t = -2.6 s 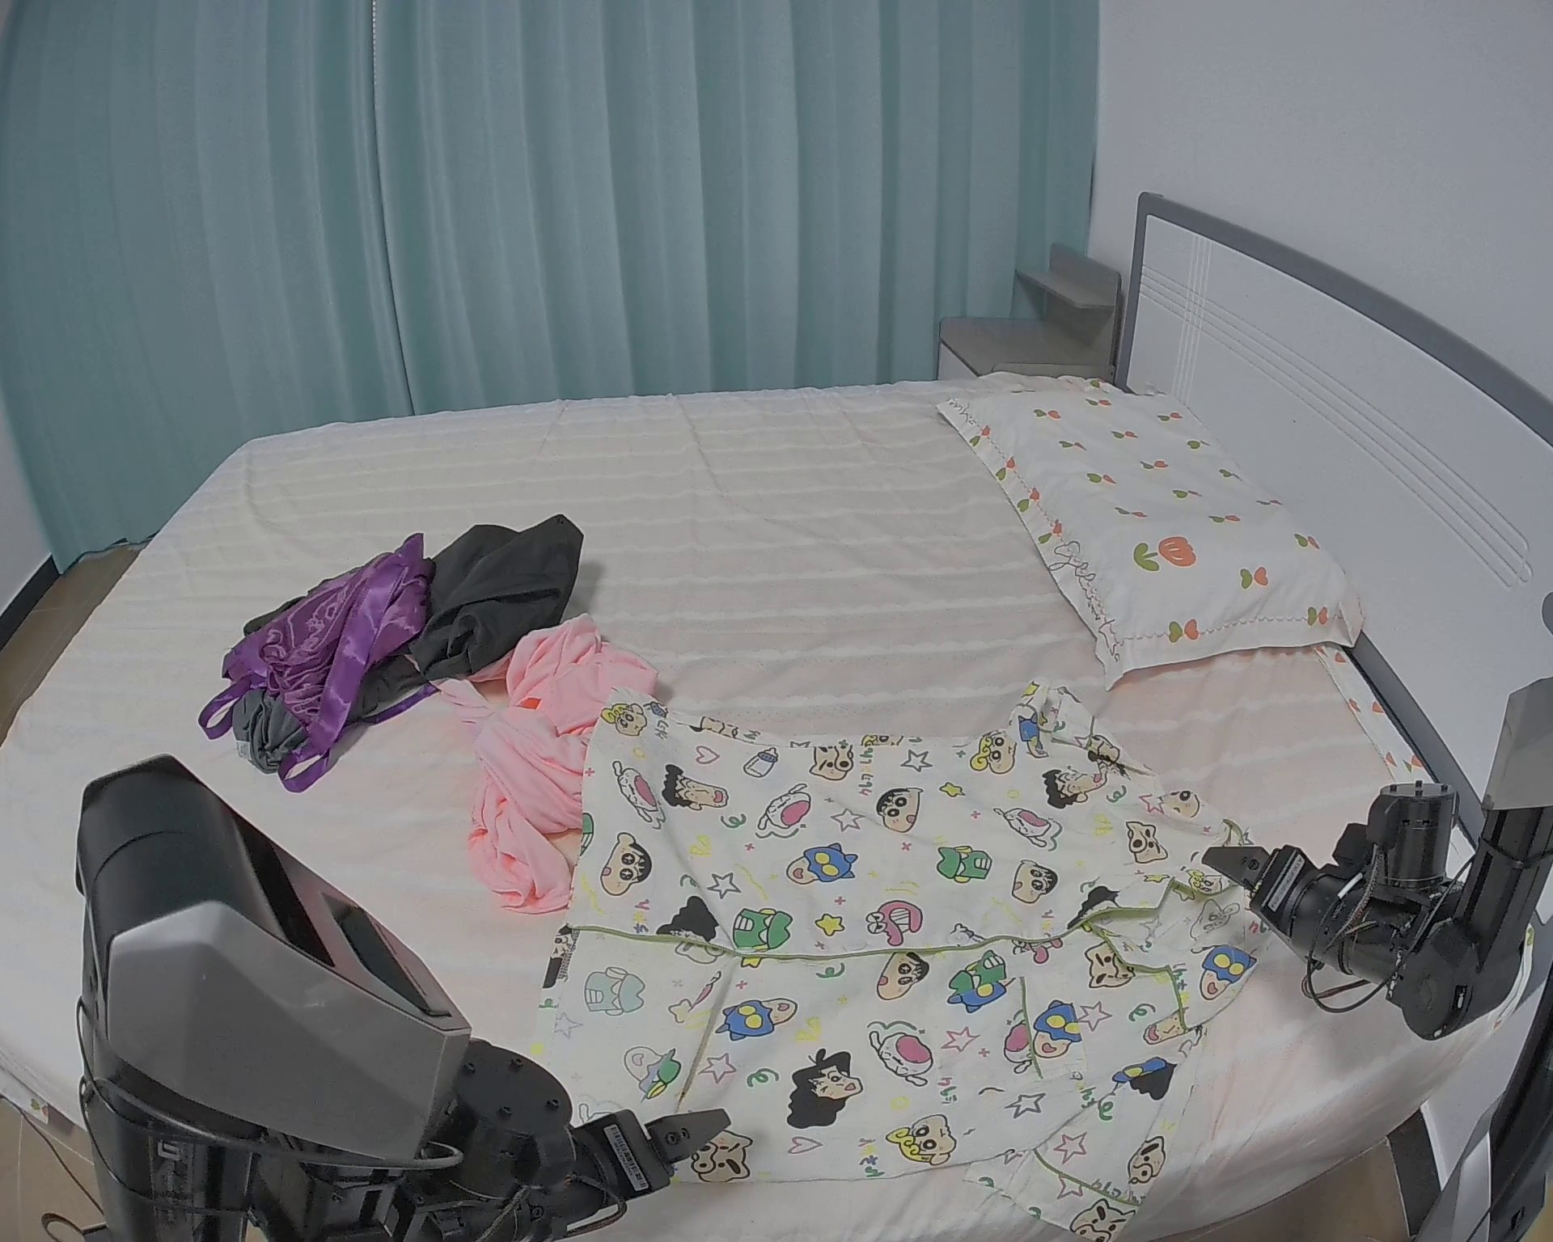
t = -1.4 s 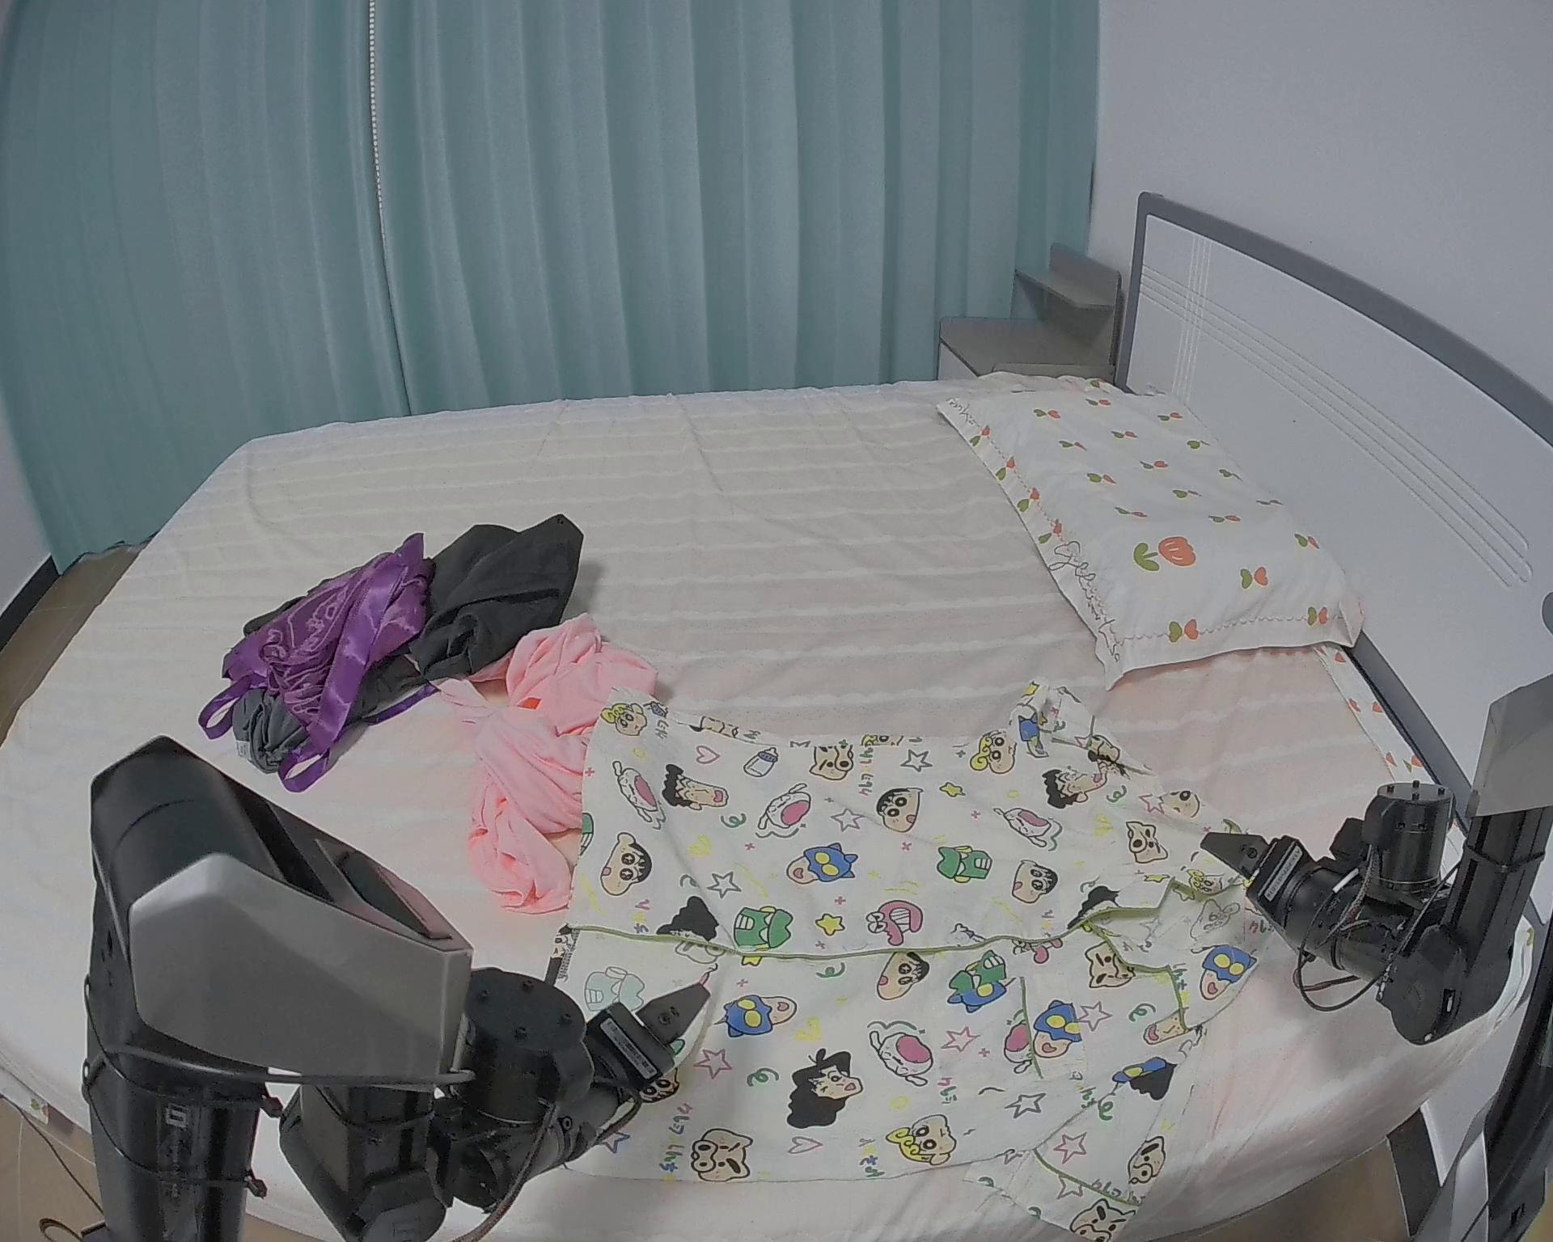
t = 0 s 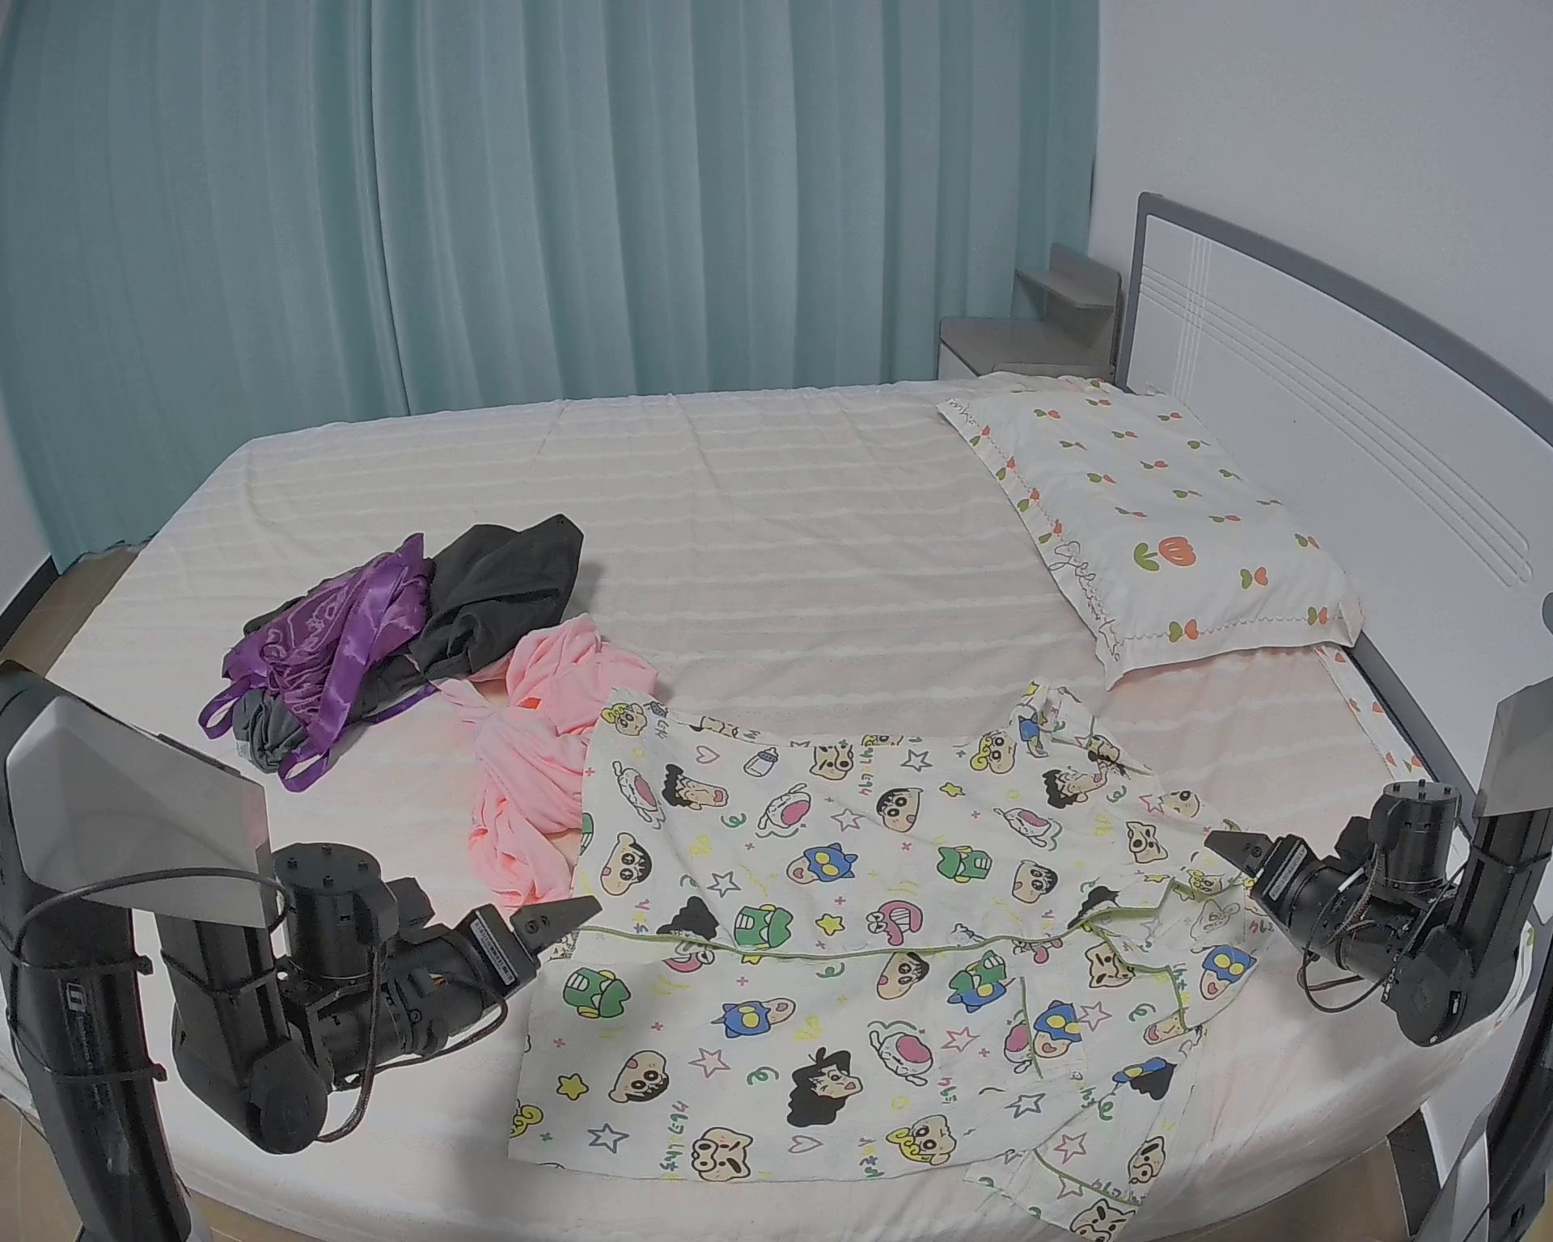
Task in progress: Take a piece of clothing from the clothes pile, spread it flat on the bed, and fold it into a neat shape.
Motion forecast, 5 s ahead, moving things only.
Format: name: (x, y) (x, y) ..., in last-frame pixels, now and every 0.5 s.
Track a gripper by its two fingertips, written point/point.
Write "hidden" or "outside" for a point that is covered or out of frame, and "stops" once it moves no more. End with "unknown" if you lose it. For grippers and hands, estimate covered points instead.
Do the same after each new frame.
cartoon-print pajama shirt: (893, 951) (893, 951) (893, 951) (893, 951) (893, 950) (890, 917) (885, 857) (883, 832) stops
robot's left gripper: (526, 964)/(595, 911) (540, 975)/(620, 949) (556, 947)/(636, 920) (478, 900)/(538, 843) (500, 990)/(566, 941) (524, 1013)/(597, 970) (523, 1019)/(597, 976) (527, 1020)/(605, 979) (531, 1013)/(608, 971) (530, 1009)/(606, 967) (526, 999)/(604, 956)
robot's right gripper: (1213, 839)/(1265, 899) (1212, 841)/(1264, 900) (1207, 845)/(1260, 904) (1207, 847)/(1259, 905) (1200, 899)/(1260, 947) (1163, 970)/(1234, 992) (1121, 1031)/(1200, 1035) (1069, 1066)/(1156, 1058) (1040, 1047)/(1128, 1046) (1067, 1015)/(1093, 1016) (1127, 1052)/(1131, 1051)

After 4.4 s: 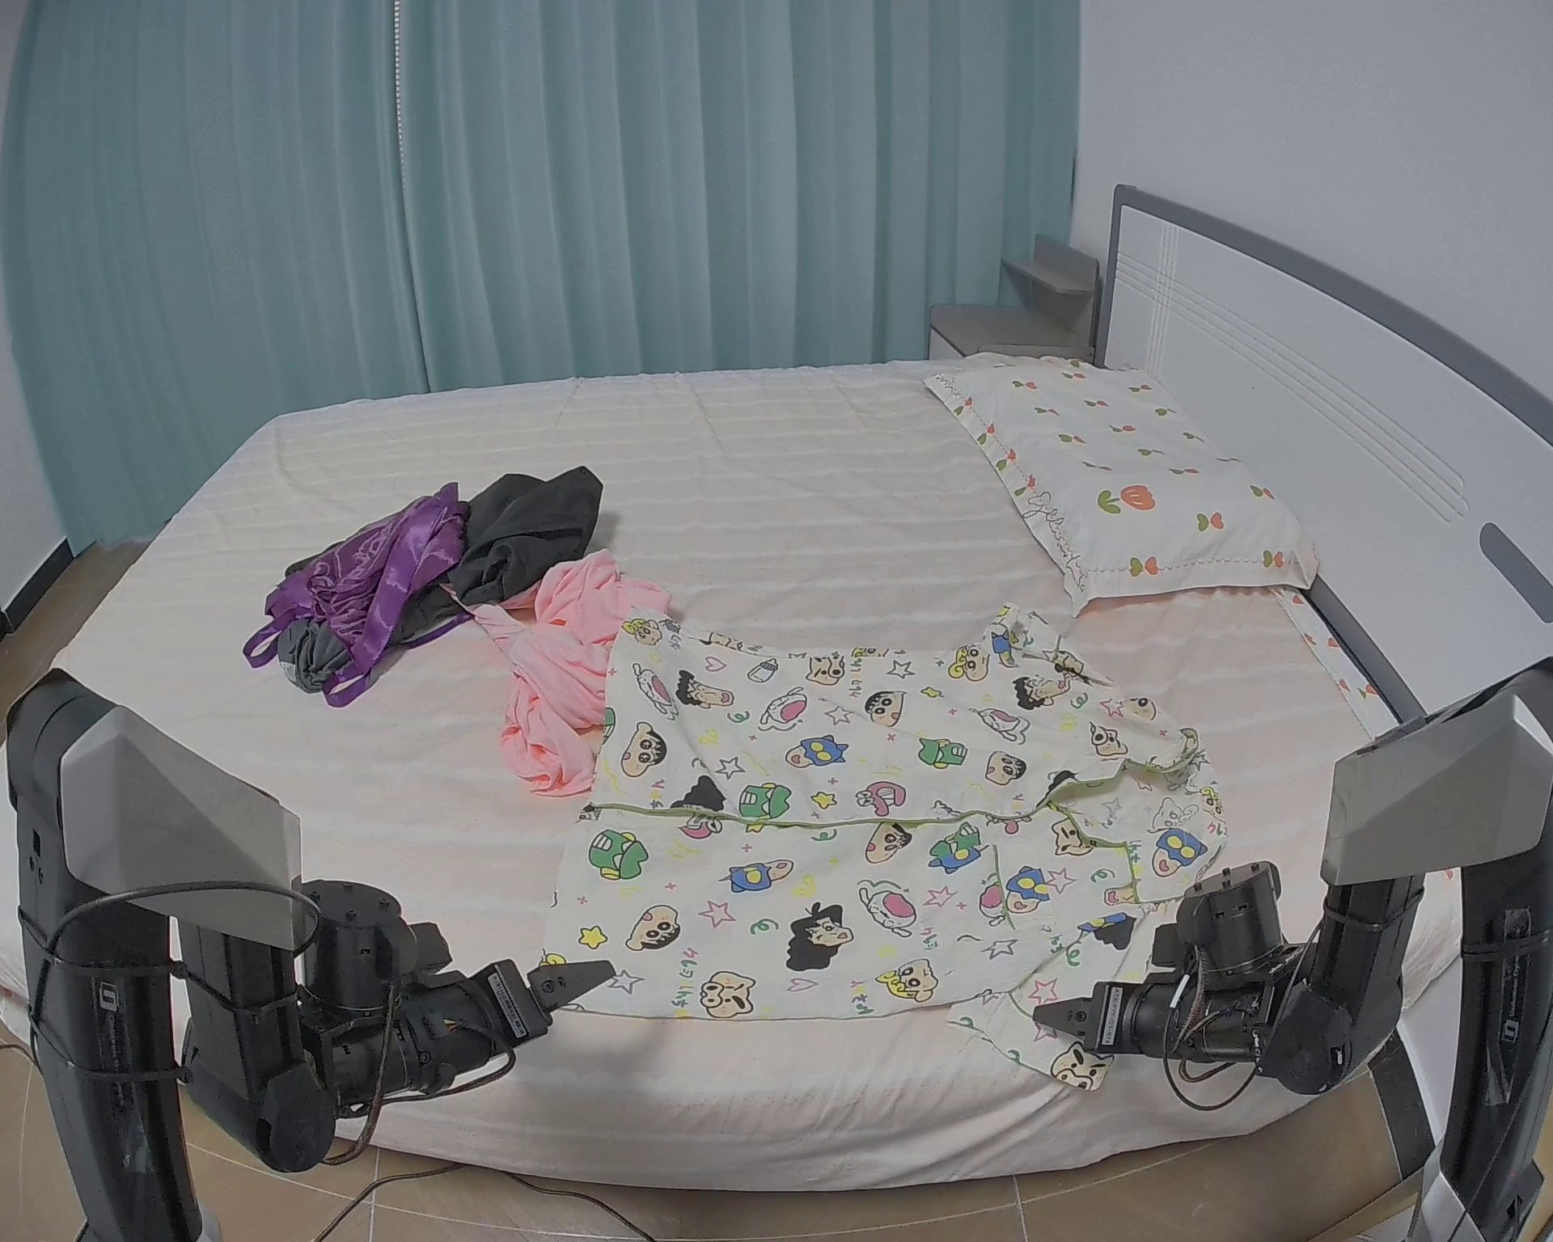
robot's left gripper: (530, 1010)/(606, 968) (526, 1001)/(604, 958) (535, 990)/(617, 948) (542, 997)/(629, 964) (558, 988)/(640, 958) (593, 964)/(597, 963) (560, 868)/(563, 865) (537, 796)/(540, 793) (533, 808)/(536, 806) (526, 828)/(529, 825) (520, 833)/(522, 830)
robot's right gripper: (1045, 1010)/(1105, 1014) (1115, 1046)/(1119, 1046) (1174, 1062)/(1178, 1061) (1183, 1072)/(1187, 1071) (1177, 1073)/(1181, 1072) (1171, 1023)/(1174, 1023) (1179, 972)/(1182, 973) (1166, 925)/(1170, 927) (1091, 1050)/(1174, 1044) (1077, 1105)/(1167, 1073) (1068, 1099)/(1156, 1069)

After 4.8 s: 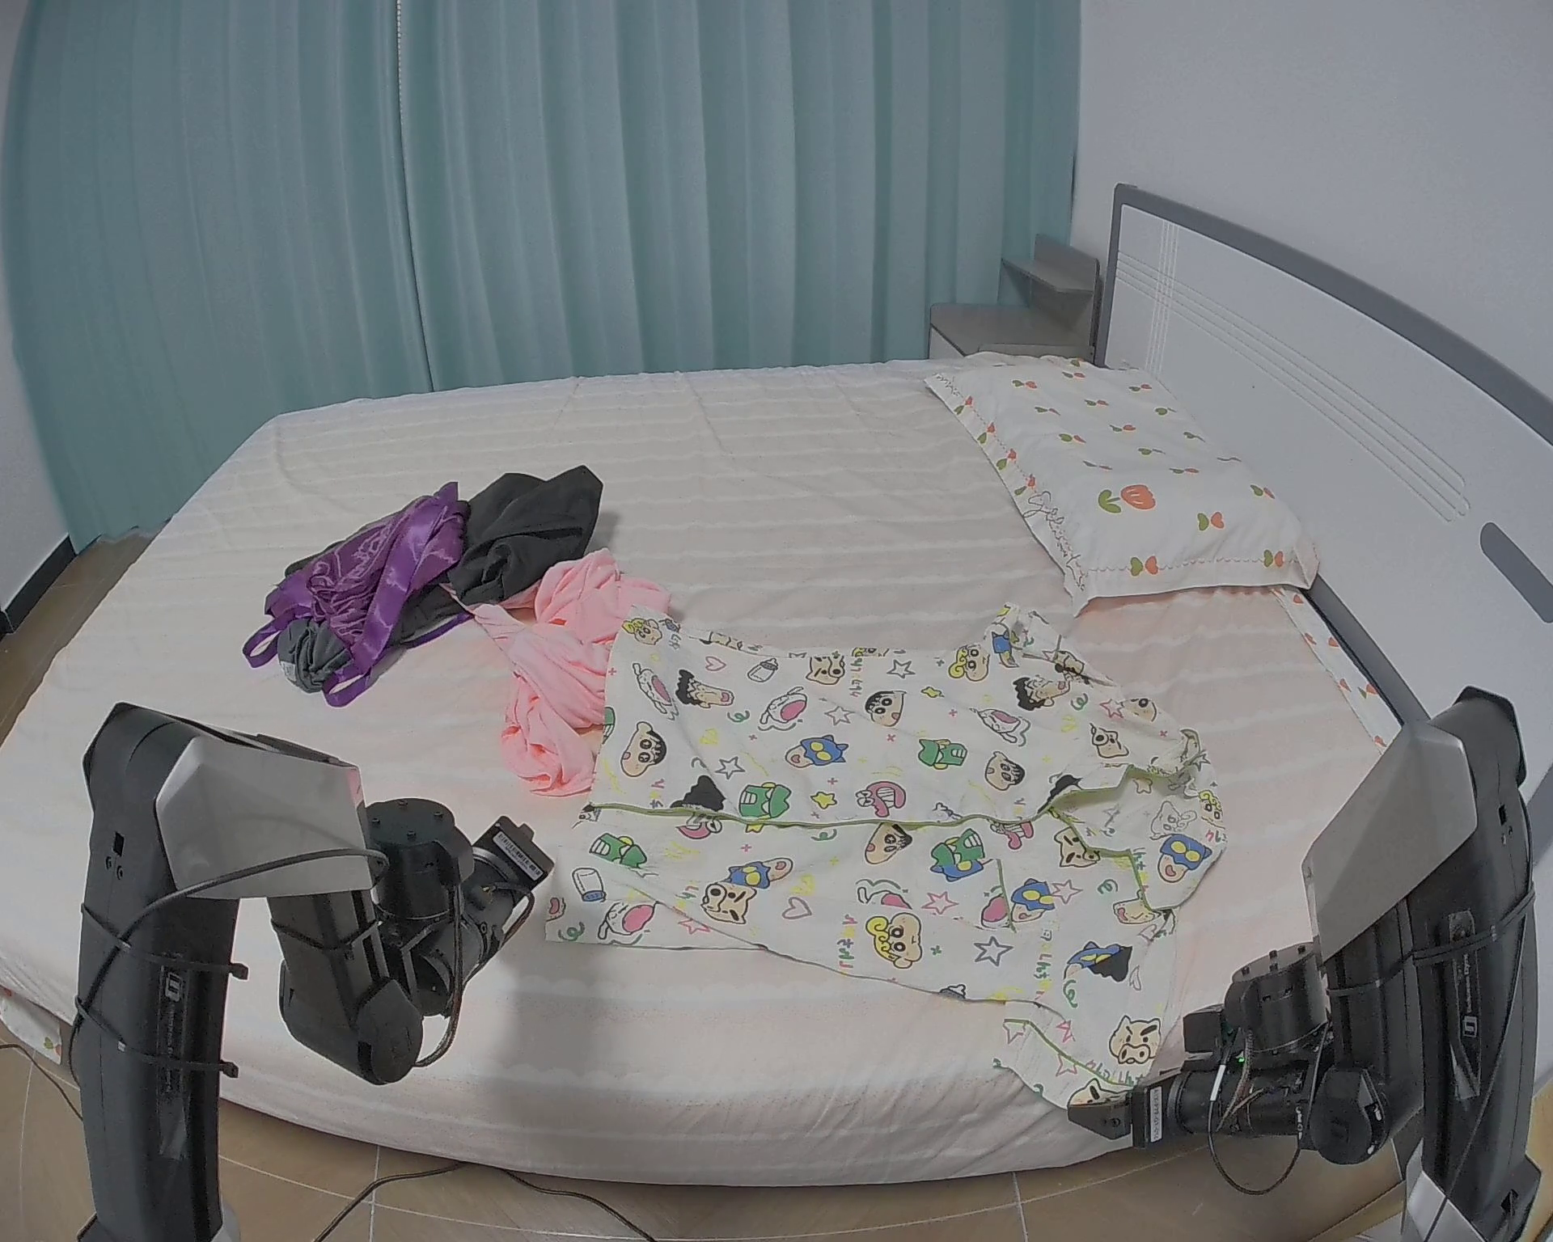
cartoon-print pajama shirt: (895, 822) (895, 822) (895, 826) (895, 824) (895, 822) (895, 822) (895, 822) (895, 822) (895, 822) (895, 828) (891, 856)
robot's left gripper: (521, 834)/(524, 832) (519, 832)/(522, 829) (525, 845)/(528, 842) (535, 919)/(538, 917) (568, 897)/(572, 896) (587, 895)/(591, 894) (529, 886)/(605, 878) (554, 895)/(635, 891) (599, 903)/(607, 903) (575, 938)/(579, 938) (551, 1039)/(555, 1040)
robot's right gripper: (1075, 1108)/(1164, 1077) (1090, 1086)/(1135, 1072) (1129, 1093)/(1133, 1091) (1160, 1043)/(1164, 1042) (1162, 1030)/(1166, 1029) (1158, 1027)/(1162, 1027) (1157, 1028)/(1160, 1028) (1154, 1030)/(1158, 1029) (1154, 1031)/(1157, 1031) (1160, 1039)/(1163, 1039) (1173, 1090)/(1176, 1089)

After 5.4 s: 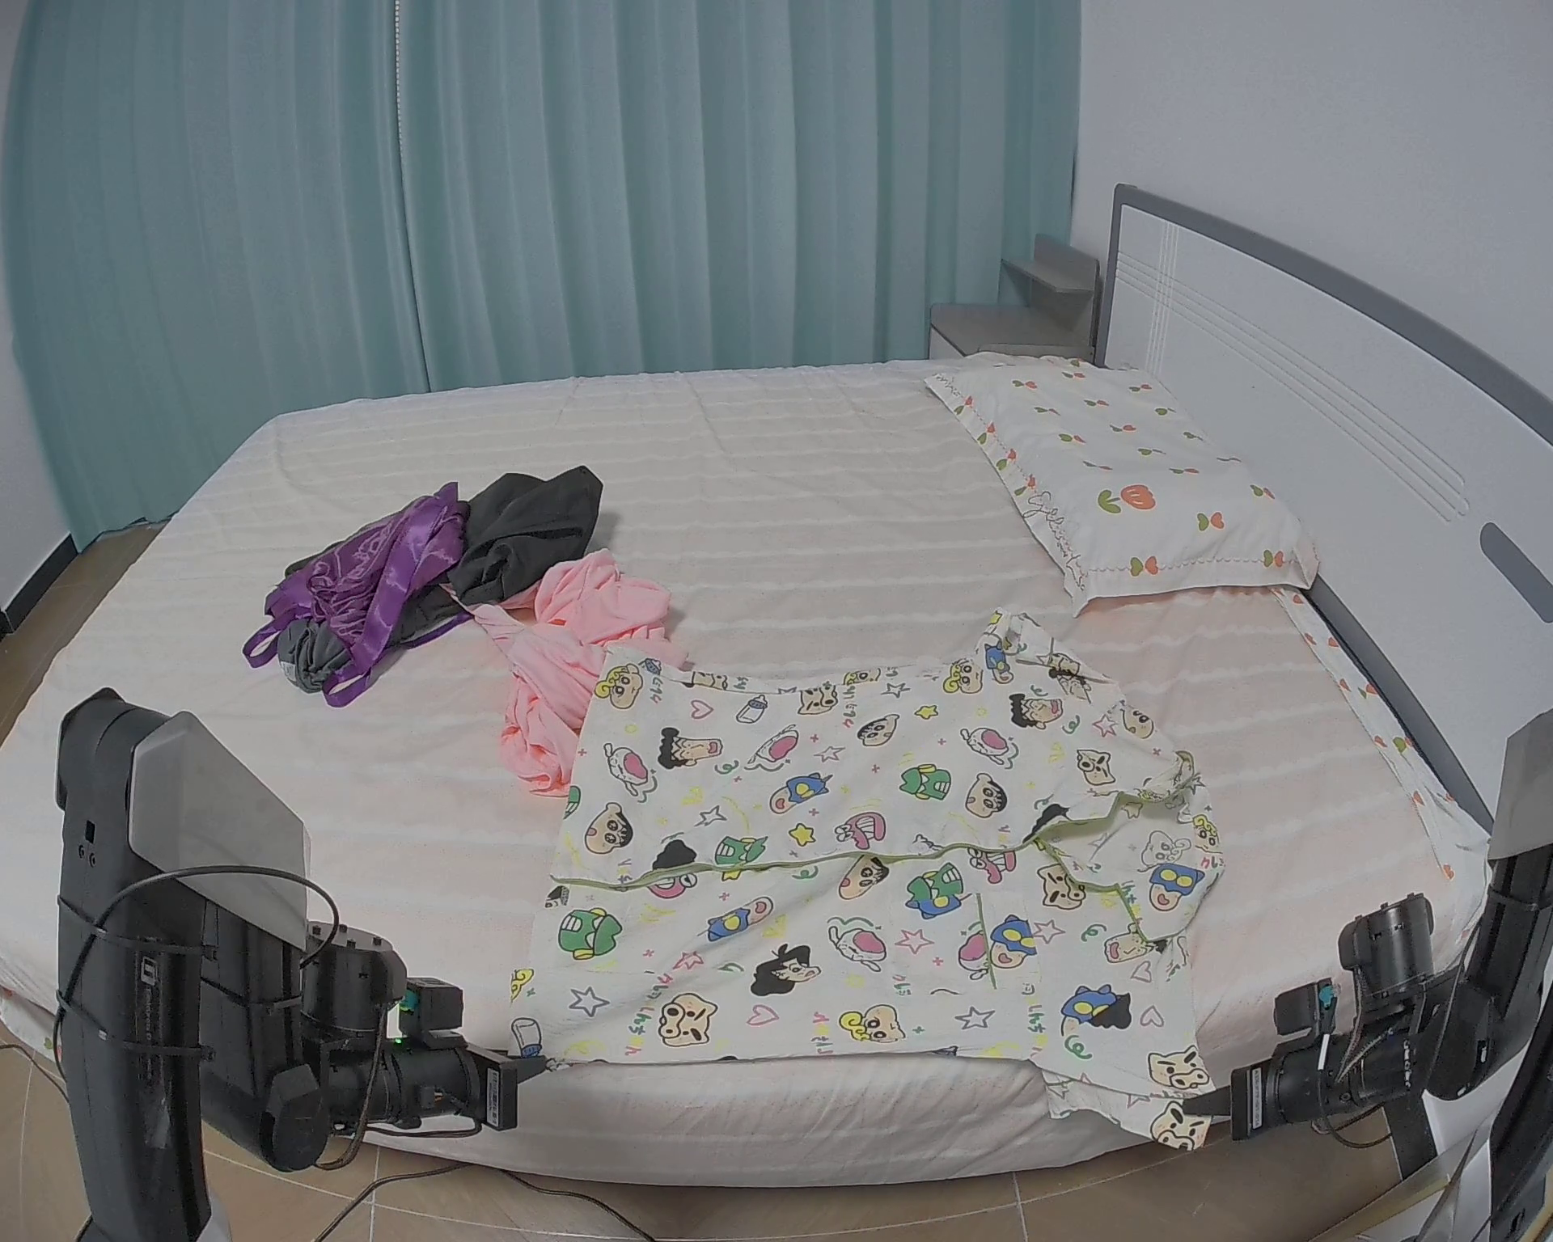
robot's left gripper: (530, 1065)/(535, 1067) (517, 1100)/(521, 1101) (530, 1080)/(534, 1081) (531, 1072)/(535, 1071) (530, 1008)/(535, 1006) (499, 1050)/(504, 1048) (512, 1023)/(518, 1022) (541, 945)/(546, 942) (544, 932)/(548, 929) (552, 908)/(559, 904) (515, 913)/(600, 847)
robot's right gripper: (1190, 1113)/(1194, 1112) (1200, 1138)/(1204, 1137) (1206, 1109)/(1209, 1107) (1213, 1073)/(1216, 1072) (1225, 1034)/(1228, 1033) (1236, 1011)/(1239, 1010) (1230, 1008)/(1233, 1008) (1211, 906)/(1214, 906) (1185, 834)/(1188, 834) (1166, 821)/(1169, 822) (1154, 786)/(1209, 820)

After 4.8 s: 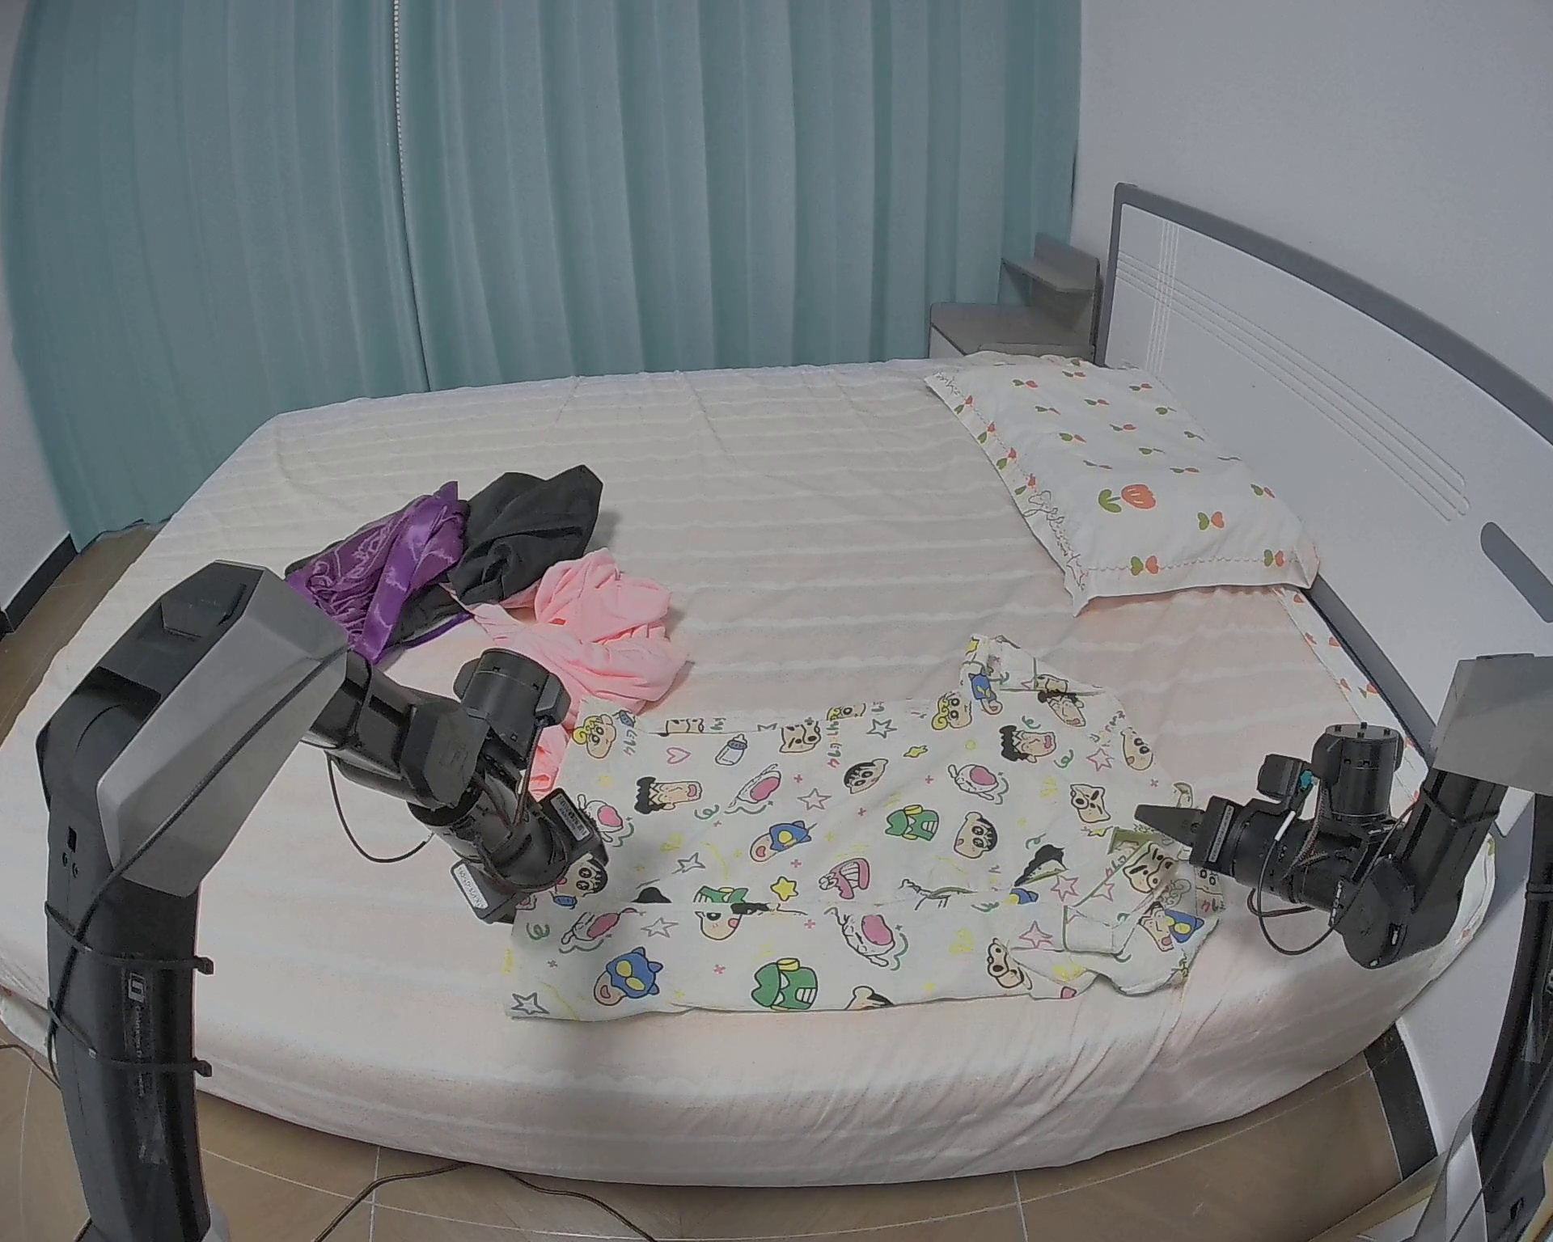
robot's left gripper: (523, 917)/(604, 858) (505, 895)/(581, 815) (495, 883)/(546, 783) (533, 931)/(582, 832) (538, 950)/(588, 854) stops
robot's right gripper: (1137, 807)/(1185, 826) (1182, 798)/(1226, 854) (1158, 815)/(1201, 885) (1118, 854)/(1164, 921) (1108, 834)/(1155, 901) (1130, 815)/(1182, 881) (1089, 854)/(1146, 917) (1074, 897)/(1134, 955) (1107, 922)/(1110, 926) (1101, 921)/(1104, 923) (1075, 946)/(1079, 949)

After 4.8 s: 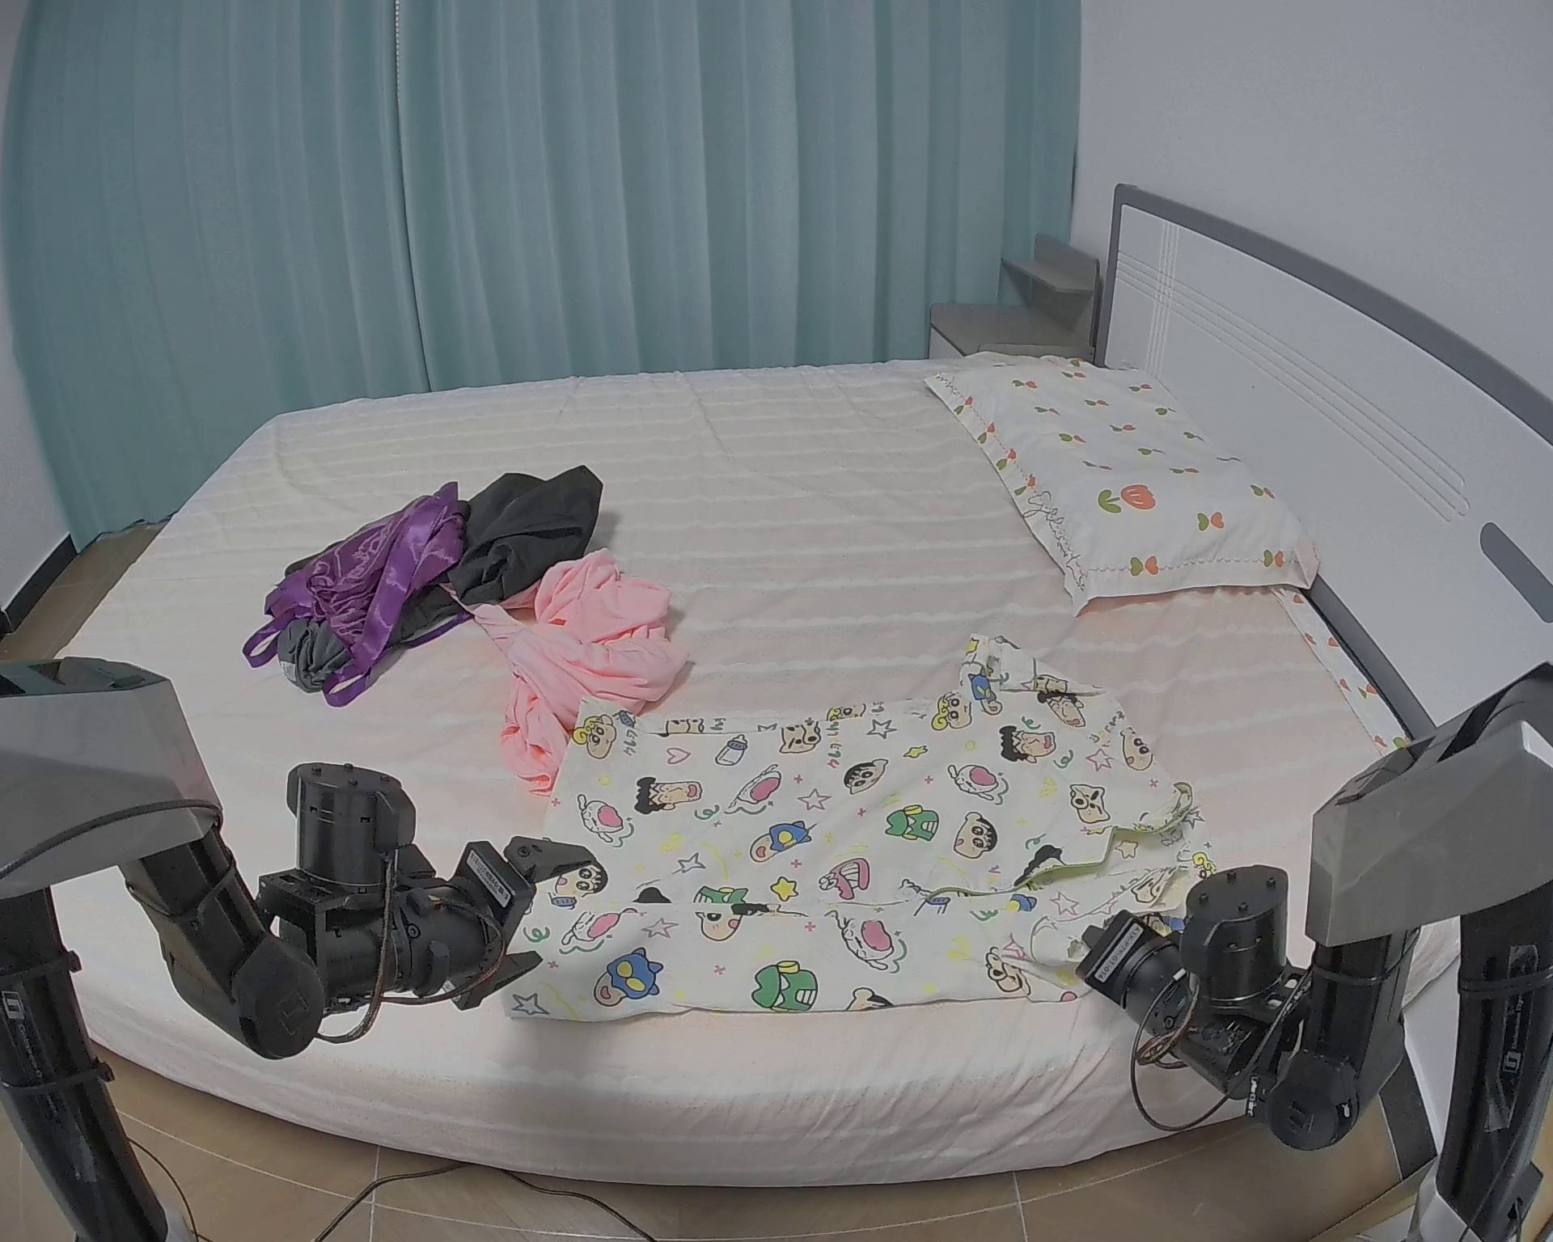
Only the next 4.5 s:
cartoon-print pajama shirt: (869, 851) (869, 854) (869, 854) (869, 854) (869, 854) (869, 854) (869, 854) (869, 854) (869, 871) (869, 918)
robot's right gripper: (1087, 935)/(1091, 937) (1038, 945)/(1111, 986) (1084, 911)/(1161, 963) (1114, 897)/(1182, 954) (1126, 894)/(1192, 953) (1157, 924)/(1167, 933) (1176, 959)/(1179, 961) (1148, 931)/(1206, 980) (1135, 890)/(1191, 961) (1156, 877)/(1207, 950)

